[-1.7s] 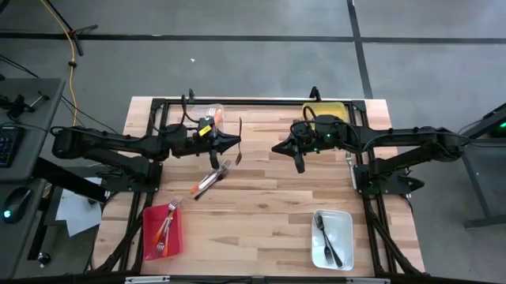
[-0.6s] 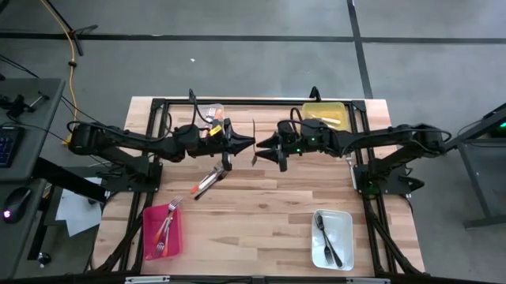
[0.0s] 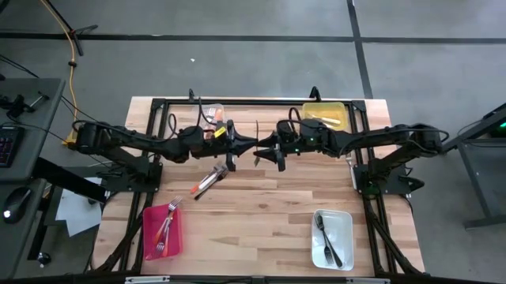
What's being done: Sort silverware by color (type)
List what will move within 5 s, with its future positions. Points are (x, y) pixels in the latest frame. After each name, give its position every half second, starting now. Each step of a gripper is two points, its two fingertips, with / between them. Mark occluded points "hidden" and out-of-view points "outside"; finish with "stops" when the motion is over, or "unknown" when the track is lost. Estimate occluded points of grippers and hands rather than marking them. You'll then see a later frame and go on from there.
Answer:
black fork: (257, 144) (257, 144) (257, 144) (262, 142) (271, 141) (279, 142) (295, 170) (314, 205) (332, 240) (334, 244) (332, 240)
robot's left gripper: (258, 141)/(258, 141) (258, 142)/(258, 142) (258, 142)/(258, 143) (253, 141)/(253, 149) (223, 130)/(222, 138) (221, 131)/(221, 132) stops
robot's right gripper: (254, 153)/(255, 145) (254, 149)/(254, 148) (254, 149)/(254, 149) (254, 150)/(254, 150) (274, 146)/(274, 146) (279, 146)/(279, 146) (278, 147)/(278, 147) (303, 209)/(303, 209) (332, 242)/(332, 242) stops

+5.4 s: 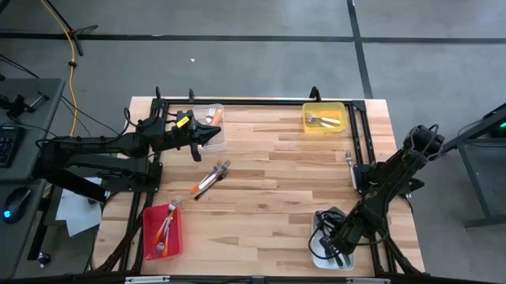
robot's left gripper: (221, 129)/(221, 129) (221, 129)/(221, 129) (221, 129)/(221, 129) (221, 129)/(221, 129) (221, 127)/(221, 127) (220, 127)/(220, 127) (220, 127)/(220, 127) (220, 127)/(220, 127) (220, 125)/(222, 134) (215, 132)/(220, 139) (202, 167)/(208, 173)
robot's right gripper: (335, 241)/(335, 241) (335, 240)/(337, 238) (329, 244)/(335, 239) (289, 200)/(292, 193) (260, 140)/(261, 133) (261, 139)/(261, 131) (260, 138)/(261, 135) (261, 139)/(261, 139) (261, 141)/(261, 141) stops

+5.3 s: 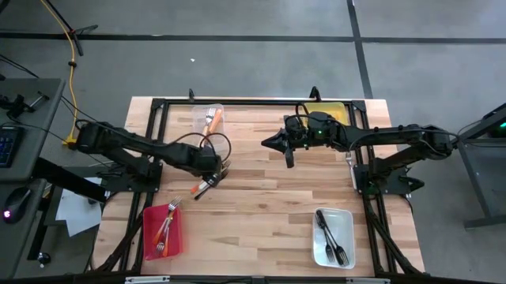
orange-handled fork: (206, 177) (206, 177) (206, 177) (206, 177) (206, 177) (204, 176) (205, 164) (219, 130) (242, 137) (241, 137) (240, 147)
robot's left gripper: (203, 169)/(209, 174) (208, 172)/(213, 176) (213, 170)/(217, 174) (208, 170)/(212, 174) (207, 172)/(210, 176) (206, 172)/(206, 172) (209, 161)/(209, 161) (220, 121)/(220, 121) (243, 134)/(243, 134) (242, 135)/(242, 135) (242, 144)/(242, 144)

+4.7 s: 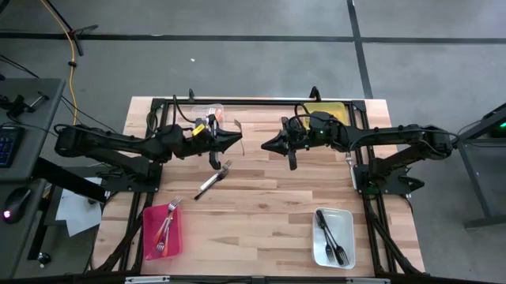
orange-handled fork: (240, 137) (215, 169) (179, 202) hidden hidden hidden hidden (164, 236) stops
robot's left gripper: (242, 135)/(242, 135) (223, 167)/(223, 167) (174, 205)/(174, 205) (165, 225)/(165, 225) (167, 226)/(167, 226) (164, 226)/(167, 227) (167, 205)/(175, 210) (209, 151)/(216, 157) (247, 145)/(250, 153) (233, 133)/(234, 137) (234, 135)/(234, 135)
robot's right gripper: (262, 146)/(262, 146) (261, 143)/(261, 143) (262, 141)/(262, 141) (262, 141)/(262, 141) (262, 141)/(262, 141) (262, 141)/(262, 141) (262, 141)/(262, 141) (262, 141)/(262, 141) (266, 137)/(266, 137) (274, 131)/(274, 131) (274, 132)/(274, 132)

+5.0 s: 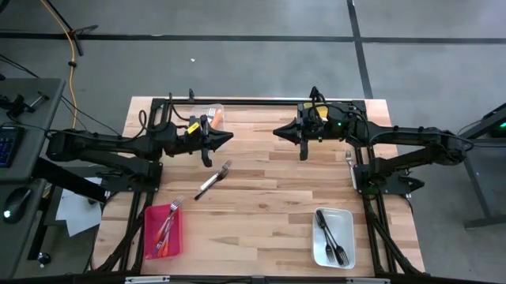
robot's right gripper: (274, 132)/(274, 132) (274, 132)/(274, 132) (274, 130)/(274, 130) (277, 135)/(280, 129) (315, 138)/(324, 131) (348, 158)/(358, 151) (349, 161)/(358, 154) (343, 168)/(351, 161) (336, 173)/(344, 167) (352, 156)/(360, 148) (354, 157)/(361, 148)

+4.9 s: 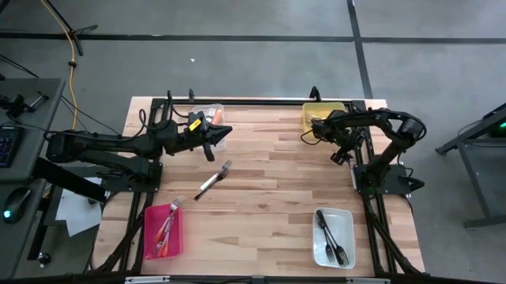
white-handled fork: (351, 170) (351, 170) (352, 169) (351, 171) (334, 169) (311, 164) stops
robot's right gripper: (354, 156)/(361, 148) (352, 157)/(360, 149) (352, 159)/(361, 152) (350, 160)/(358, 153) (333, 159)/(341, 152) (297, 160)/(305, 153) (303, 159)/(309, 150) (303, 163)/(309, 156) (305, 167)/(310, 158) (307, 166)/(309, 163) (308, 166)/(309, 165)

